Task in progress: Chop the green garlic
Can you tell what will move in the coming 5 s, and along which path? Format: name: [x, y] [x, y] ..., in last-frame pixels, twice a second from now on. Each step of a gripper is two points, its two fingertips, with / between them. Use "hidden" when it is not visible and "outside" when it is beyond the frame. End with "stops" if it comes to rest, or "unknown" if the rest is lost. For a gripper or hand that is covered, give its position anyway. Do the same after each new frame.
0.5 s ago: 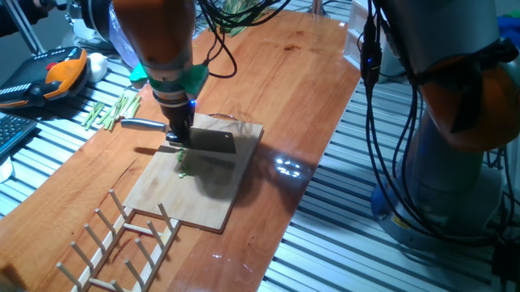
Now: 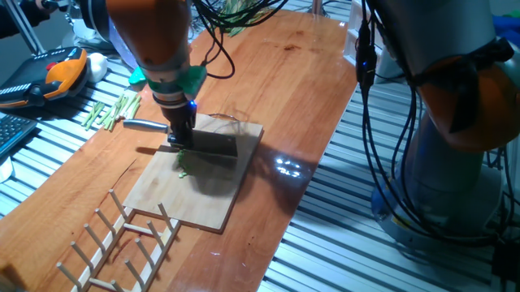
steel cleaver: [187, 139] [185, 139] [183, 139] [181, 137] [178, 132] [176, 132] [164, 135] [150, 142] [138, 155] [128, 172] [122, 182]
gripper: [187, 146]/[187, 145] [186, 146]/[186, 145] [185, 144]/[185, 144] [182, 148]/[182, 147] [181, 144]/[181, 144] [179, 140]/[179, 139] [168, 144]/[169, 144] [153, 147]/[154, 146] [145, 163]/[145, 163] [129, 184]/[130, 183] [124, 189]/[124, 188]

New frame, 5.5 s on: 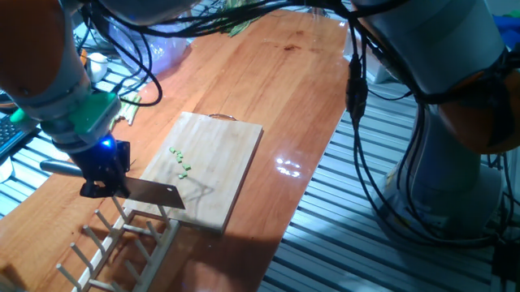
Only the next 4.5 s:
steel cleaver: [120, 184] [122, 194] [125, 205] [129, 209] [133, 211] [132, 214] [129, 217] [132, 217] [128, 220] [128, 220]
gripper: [123, 191]/[123, 190] [124, 199]/[124, 198] [129, 210]/[129, 210] [130, 217]/[131, 216] [135, 219]/[136, 218] [136, 223]/[138, 219] [127, 220]/[136, 209] [136, 191]/[139, 186] [148, 155]/[148, 155] [154, 140]/[154, 140]

